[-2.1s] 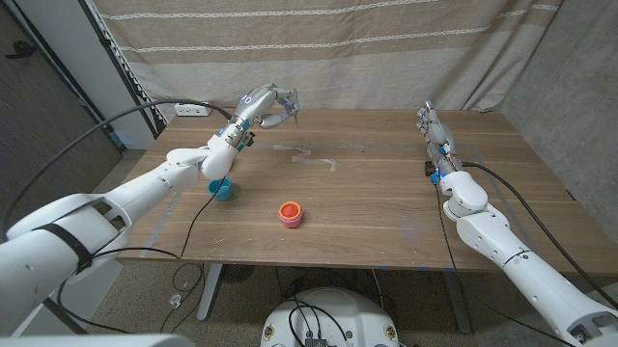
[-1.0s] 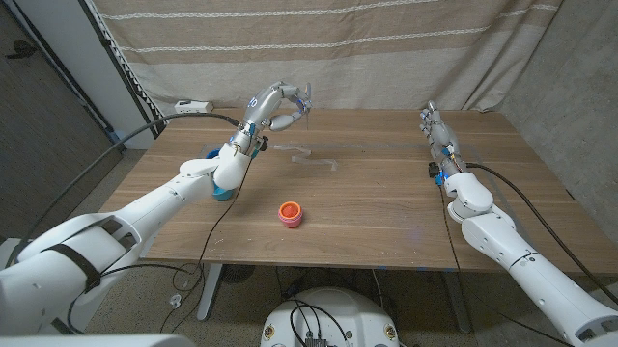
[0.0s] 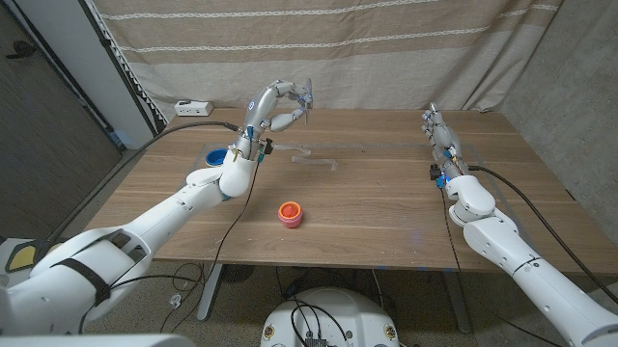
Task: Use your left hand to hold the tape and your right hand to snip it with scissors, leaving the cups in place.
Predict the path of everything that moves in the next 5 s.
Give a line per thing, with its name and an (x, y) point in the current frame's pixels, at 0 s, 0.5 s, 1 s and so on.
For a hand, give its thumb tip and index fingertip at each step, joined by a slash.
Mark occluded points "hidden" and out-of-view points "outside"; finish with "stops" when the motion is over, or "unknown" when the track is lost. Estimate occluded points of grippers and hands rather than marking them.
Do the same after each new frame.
blue and orange handled scissors: (308, 97) (307, 95) (307, 94) (307, 94) (308, 94) (306, 93) (302, 91) (301, 90) stops
left hand: (305, 107)/(306, 98) (303, 104)/(306, 97) (303, 104)/(306, 95) (303, 103)/(304, 95) (304, 102)/(305, 95) (301, 100)/(302, 92) (297, 98)/(298, 89) (295, 96)/(295, 87) (294, 95)/(293, 86) stops

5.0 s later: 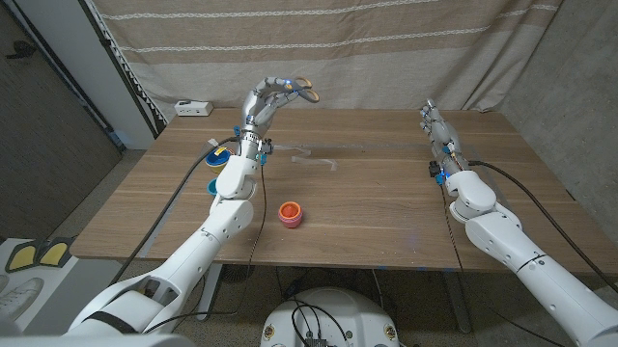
blue and orange handled scissors: (297, 90) (298, 92) (299, 92) (298, 92) (297, 92) (297, 92) (297, 94) (298, 96) (299, 98) (302, 99) (308, 102)
left hand: (293, 93)/(290, 85) (295, 94)/(290, 86) (295, 95)/(290, 87) (295, 95)/(289, 86) (295, 95)/(289, 86) (295, 95)/(289, 86) (295, 97)/(289, 89) (295, 99)/(290, 90) (297, 101)/(292, 92) (301, 102)/(296, 94) (306, 104)/(301, 96)
right hand: (421, 125)/(422, 110) (423, 123)/(424, 108) (423, 123)/(424, 108) (421, 124)/(423, 109) (420, 125)/(421, 109) (418, 125)/(420, 110) (419, 125)/(421, 110) (420, 124)/(420, 108) (418, 123)/(418, 106) (414, 120)/(413, 104) (410, 116)/(406, 101)

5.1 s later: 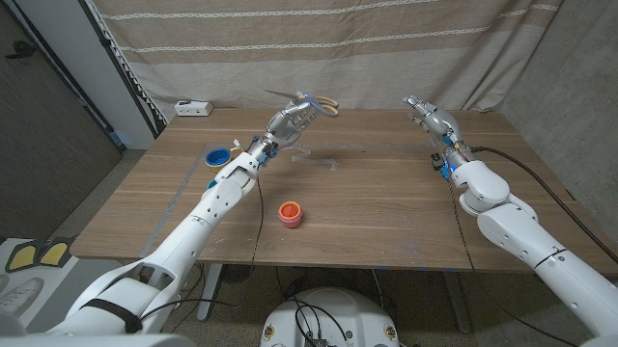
blue and orange handled scissors: (309, 102) (314, 104) (319, 106) (322, 107) (325, 109) (326, 109) (327, 110) (329, 110) (331, 112) stops
left hand: (307, 104)/(302, 96) (312, 106)/(308, 98) (317, 108)/(313, 100) (321, 109)/(316, 101) (323, 110)/(319, 102) (324, 110)/(321, 103) (326, 111)/(323, 103) (327, 112)/(324, 104) (329, 114)/(326, 105) stops
right hand: (409, 116)/(405, 100) (407, 115)/(400, 101) (404, 113)/(397, 102) (401, 110)/(395, 102) (397, 109)/(391, 103) (391, 110)/(385, 106) (385, 111)/(379, 108) (379, 111)/(373, 108) (374, 112)/(368, 109) (370, 112)/(364, 109) (367, 113)/(362, 110)

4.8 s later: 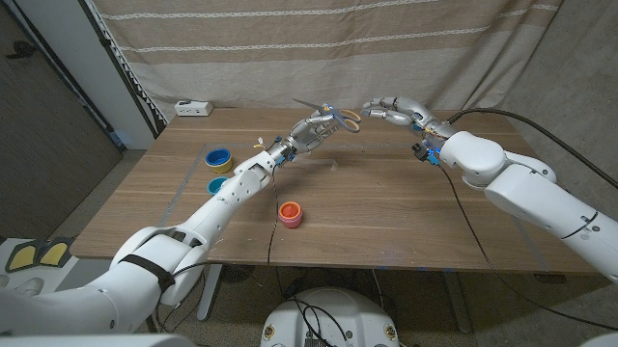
right hand: (368, 113)/(363, 110) (365, 114)/(361, 111) (363, 115)/(361, 112) (364, 116)/(363, 113) (364, 117)/(363, 114) (364, 119)/(363, 115) (364, 120)/(363, 117) (363, 122)/(362, 119) stops

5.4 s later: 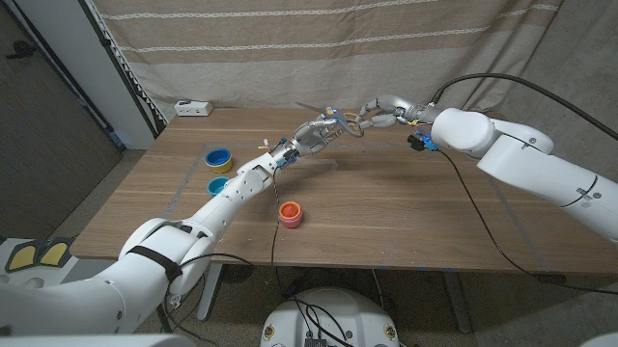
right hand: (360, 124)/(358, 118) (358, 125)/(356, 118) (357, 125)/(355, 118) (355, 126)/(353, 118) (354, 127)/(352, 119) stops

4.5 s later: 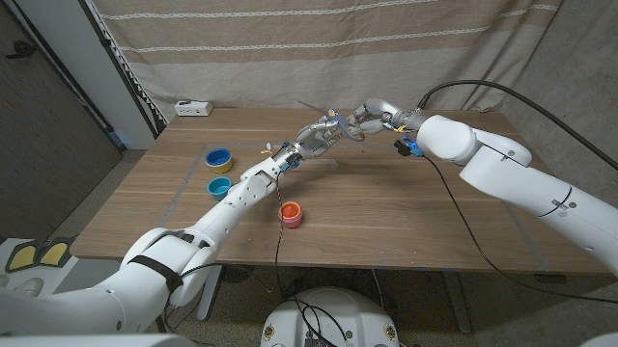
blue and orange handled scissors: (337, 120) (337, 120) (337, 120) (337, 120) (338, 119) (339, 117) (340, 115) (340, 114) (343, 111) (348, 106) (351, 104)
left hand: (335, 123)/(333, 114) (335, 123)/(333, 115) (335, 123)/(332, 115) (335, 123)/(332, 115) (335, 122)/(332, 115) (333, 120)/(333, 114) (331, 118)/(334, 112) (328, 115)/(332, 109) (325, 109)/(328, 103) (325, 104)/(324, 98) (323, 103)/(322, 95)
right hand: (351, 131)/(349, 121) (351, 130)/(349, 121) (351, 129)/(349, 120) (351, 128)/(349, 120) (351, 128)/(350, 120) (352, 128)/(351, 119) (352, 127)/(352, 119) (353, 127)/(353, 118) (356, 125)/(356, 116) (359, 122)/(361, 114) (360, 120)/(364, 113)

